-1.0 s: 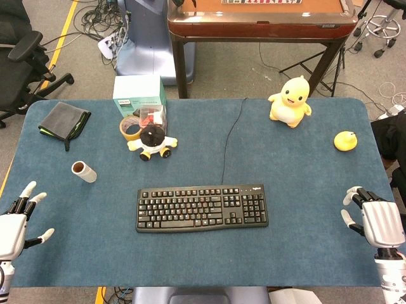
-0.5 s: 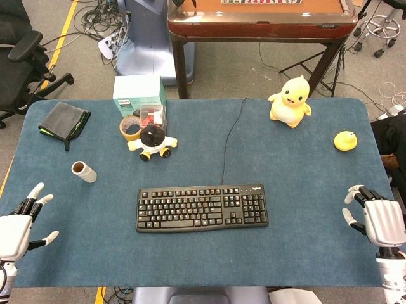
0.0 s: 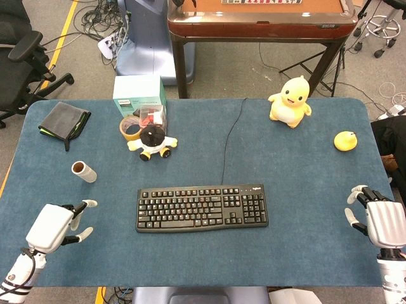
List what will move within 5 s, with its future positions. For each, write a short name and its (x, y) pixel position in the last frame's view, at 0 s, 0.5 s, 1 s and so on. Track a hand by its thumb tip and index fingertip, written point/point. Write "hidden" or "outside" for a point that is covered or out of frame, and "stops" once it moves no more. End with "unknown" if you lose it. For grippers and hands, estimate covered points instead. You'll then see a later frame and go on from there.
left robot hand: (91, 229)/(96, 204) (118, 227)/(134, 197) (126, 228)/(143, 199) (129, 233)/(146, 206) (128, 236)/(144, 209) (131, 238)/(146, 213) (129, 241)/(143, 217) (128, 241)/(142, 219) (128, 242)/(142, 219) (120, 241)/(133, 216) (99, 235)/(105, 212)

